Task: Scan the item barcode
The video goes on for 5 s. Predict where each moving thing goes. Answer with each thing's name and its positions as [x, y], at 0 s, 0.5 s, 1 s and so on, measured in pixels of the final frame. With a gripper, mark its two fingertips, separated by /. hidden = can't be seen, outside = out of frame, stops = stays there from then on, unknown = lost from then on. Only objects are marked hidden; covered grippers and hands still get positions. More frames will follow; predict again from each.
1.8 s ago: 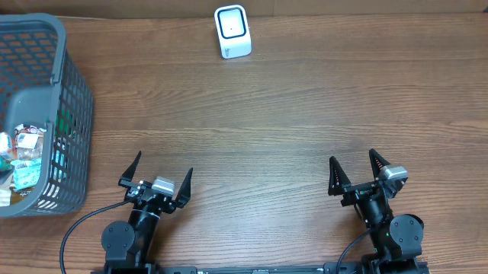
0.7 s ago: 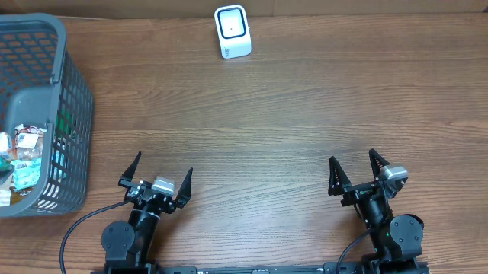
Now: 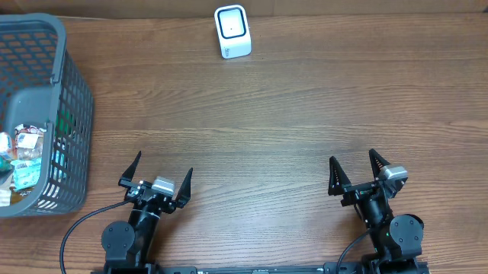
robot's left gripper: [143, 155]/[184, 168] [143, 153]/[184, 167] [141, 152]/[184, 167] [143, 131]/[187, 152] [142, 111]/[185, 133] [152, 114]/[192, 135] [144, 107]/[186, 118] [93, 81]/[143, 71] outside/[22, 88] outside [4, 182]/[14, 154]

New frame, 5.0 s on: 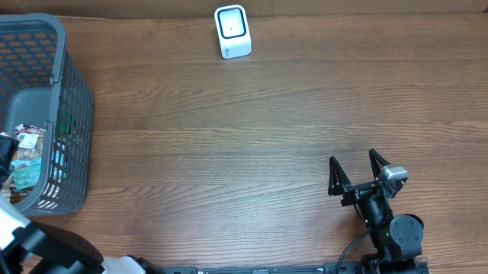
teal packet: [27, 174] [27, 174] hidden hidden hidden hidden [30, 152] [54, 121] [144, 114] [208, 123] [220, 139]
robot's left gripper: [4, 182]/[14, 154] [25, 186]/[34, 165] [35, 181]/[40, 170] [36, 175]/[36, 175] [39, 178]/[44, 168] [42, 169]/[42, 169] [26, 158]/[26, 158] outside [94, 91]/[94, 91] [205, 128]/[205, 128] [212, 140]/[212, 140]

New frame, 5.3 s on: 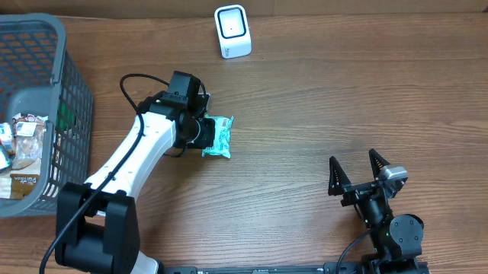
brown and clear snack pouch: [25, 157] hidden hidden [25, 157] [25, 157] [27, 157] [30, 158] [32, 158] [32, 157] [33, 149] [29, 143]
robot's left gripper: [205, 141]/[205, 141] [137, 78]/[163, 71] outside/[18, 87] outside/[25, 126] [10, 140]/[39, 116] [40, 122]/[70, 105] [51, 127]/[79, 112] [57, 127]/[82, 113] [66, 126]/[82, 117] [60, 122]/[75, 112] [33, 100]/[50, 87]

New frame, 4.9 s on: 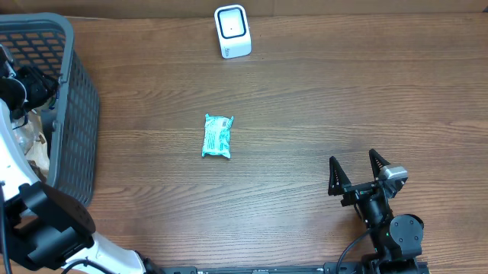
jar with green lid: hidden hidden hidden hidden hidden [55, 129] [55, 128] [55, 129] [55, 127] [36, 93] [56, 69]
brown and clear snack pouch: [29, 143] [27, 145] [30, 152] [30, 157] [30, 158] [30, 158] [30, 158] [30, 158] [30, 158] [30, 163] [30, 163]
small orange packet: hidden [19, 141] hidden hidden hidden hidden hidden hidden hidden [26, 124] [26, 124]
robot's left gripper: [34, 99]/[50, 87] [33, 104]/[49, 91] [33, 127]/[49, 114] [47, 142]/[62, 130] [49, 142]/[65, 130] [53, 138]/[72, 123] [45, 128]/[67, 112] [52, 134]/[71, 121] [55, 132]/[70, 122] [22, 94]/[37, 81] outside/[15, 43]

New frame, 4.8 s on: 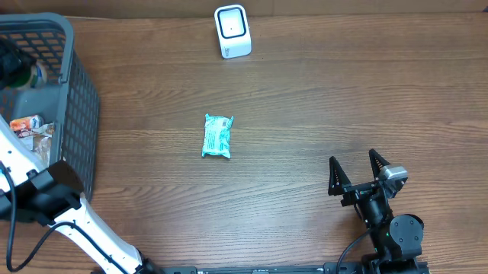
jar with green lid: [27, 75] [90, 63] [150, 60] [176, 114] [186, 133] stops
robot's left gripper: [10, 76]/[26, 62] [9, 43]/[32, 31] [135, 63]/[157, 60] [165, 111]/[184, 109] [176, 130]/[192, 127] [167, 134]/[199, 128] [80, 63]/[124, 46] outside outside/[28, 103] [23, 152]/[57, 129] [36, 158]/[67, 139]

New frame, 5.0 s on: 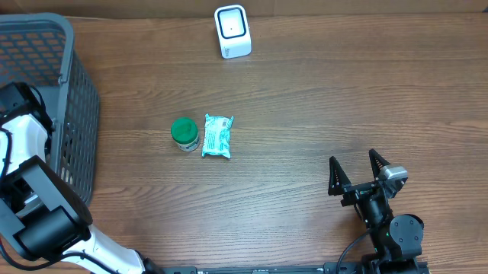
robot's left gripper: [36, 159]/[67, 139] [35, 160]/[56, 148] [37, 174]/[46, 168] [49, 177]/[49, 177] [11, 140]/[11, 140] [20, 143]/[43, 132] [36, 152]/[58, 143] [34, 151]/[54, 144] [42, 148]/[49, 145] [50, 151]/[51, 151] [46, 134]/[65, 124]

